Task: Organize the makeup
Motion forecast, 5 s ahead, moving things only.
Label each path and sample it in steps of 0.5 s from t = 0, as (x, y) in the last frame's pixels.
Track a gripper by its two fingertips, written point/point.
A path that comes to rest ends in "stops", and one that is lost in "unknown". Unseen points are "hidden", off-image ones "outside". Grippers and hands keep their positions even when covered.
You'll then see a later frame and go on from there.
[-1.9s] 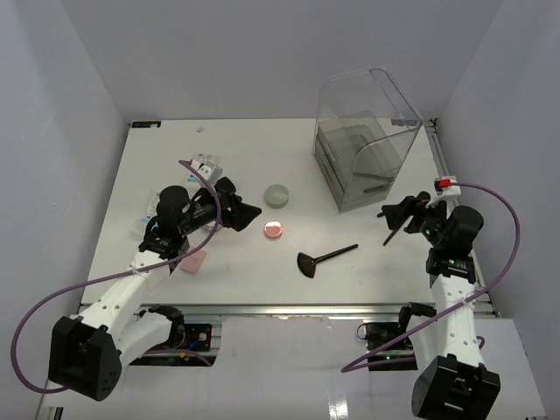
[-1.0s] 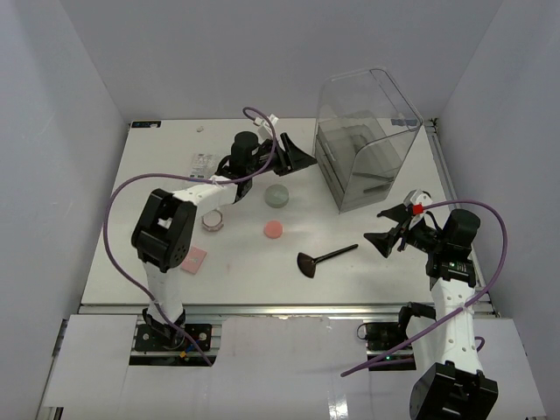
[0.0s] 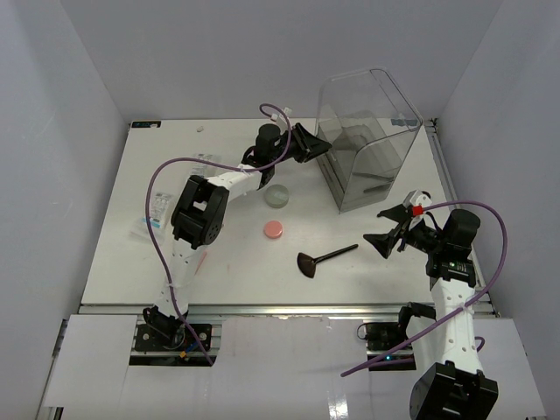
robot's left gripper: (328, 149)/(331, 145) (329, 148)/(329, 148) (318, 145)/(318, 145) (314, 129)/(314, 129) (314, 130)/(314, 130) (314, 130)/(314, 130) (314, 131)/(314, 131) (297, 135)/(299, 126) (258, 159)/(276, 155) (259, 188)/(283, 191) (264, 188)/(288, 193)
robot's right gripper: (364, 233)/(380, 212) (363, 234)/(380, 212) (371, 210)/(390, 188) (362, 192)/(376, 181) (362, 162)/(370, 164) (358, 152)/(362, 155) (353, 152)/(354, 152) (354, 148)/(355, 148) stops

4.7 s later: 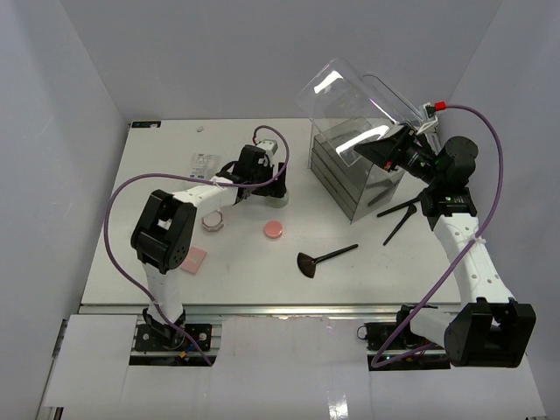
round gray-green compact: (277, 196) (277, 196) (278, 194) (306, 171) (339, 160) (348, 147) stops
robot's left gripper: (261, 186)/(285, 190) (266, 191)/(289, 197) (267, 192)/(288, 197) (297, 171)/(315, 173) (333, 163)/(347, 164) (345, 147)/(361, 150) (346, 147)/(363, 149) (347, 150)/(363, 151) (346, 153)/(363, 153) (330, 176)/(349, 179) (276, 199)/(303, 202)

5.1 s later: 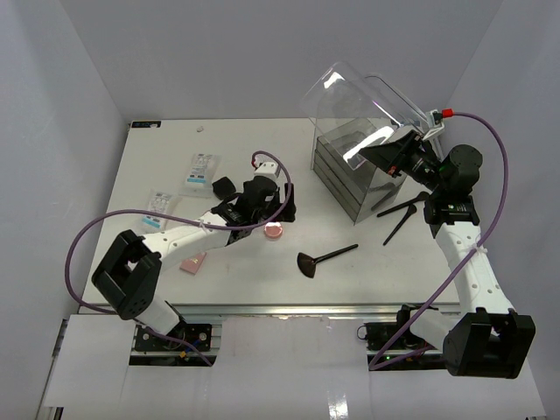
round coral pink compact: (273, 230) (273, 230) (273, 230) (279, 224) (302, 201) (348, 169) (361, 166) (361, 179) stops
robot's left gripper: (266, 205)/(293, 208) (254, 222)/(279, 227) (260, 227)/(284, 232) (266, 227)/(283, 231) (292, 206)/(306, 208) (341, 170)/(353, 174) (356, 156)/(369, 160) (354, 156)/(370, 161) (333, 182)/(350, 189) (261, 185)/(286, 187) (212, 203)/(237, 195)

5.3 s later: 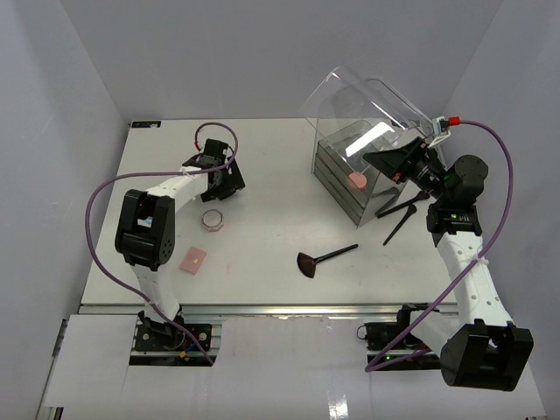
black square compact: (224, 188) (224, 188) (226, 190) (269, 180) (308, 168) (338, 153) (355, 151) (366, 166) (372, 175) stops
robot's left gripper: (214, 197)/(238, 188) (213, 197)/(236, 187) (217, 196)/(235, 188) (262, 183)/(281, 182) (309, 178)/(324, 186) (344, 155)/(360, 165) (347, 150)/(363, 160) (345, 150)/(365, 163) (326, 175)/(346, 188) (254, 172)/(281, 176) (195, 214)/(220, 205)

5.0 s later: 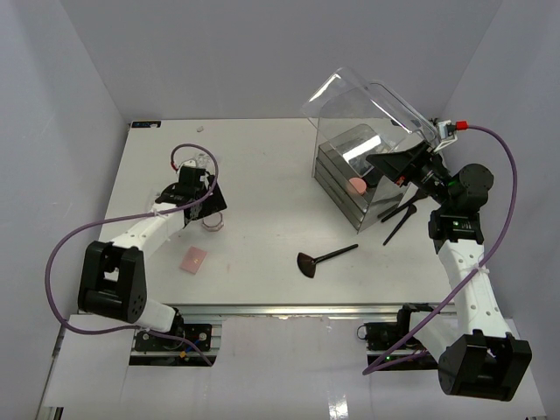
clear octagonal blush compact: (213, 220) (213, 220) (214, 220) (245, 211) (319, 189) (359, 181) (369, 189) (372, 192) stops
robot's left gripper: (195, 214)/(220, 205) (198, 223)/(223, 214) (202, 225)/(222, 219) (230, 211)/(248, 207) (315, 189)/(328, 190) (353, 163)/(368, 171) (353, 160)/(374, 171) (329, 162)/(352, 175) (239, 194)/(268, 192) (174, 245)/(200, 230) (188, 249)/(215, 242)

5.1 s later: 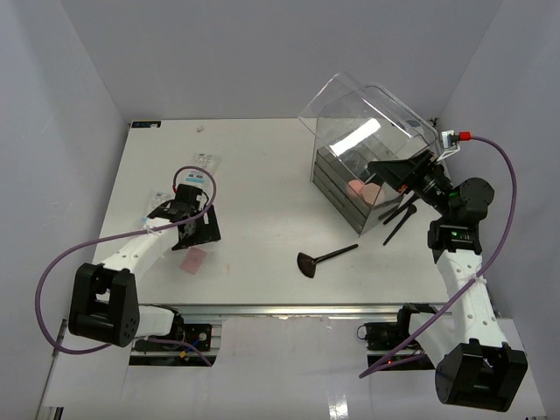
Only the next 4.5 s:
pink rectangular palette: (193, 260) (193, 260) (194, 260) (194, 261) (194, 261) (203, 257) (247, 233) (305, 199) (331, 172) (344, 158)
robot's left gripper: (187, 246)/(214, 239) (182, 248)/(209, 237) (181, 269)/(197, 245) (182, 274)/(196, 249) (185, 272)/(199, 248) (186, 271)/(200, 250) (218, 247)/(234, 231) (310, 193)/(326, 197) (329, 168)/(347, 178) (340, 156)/(359, 165)

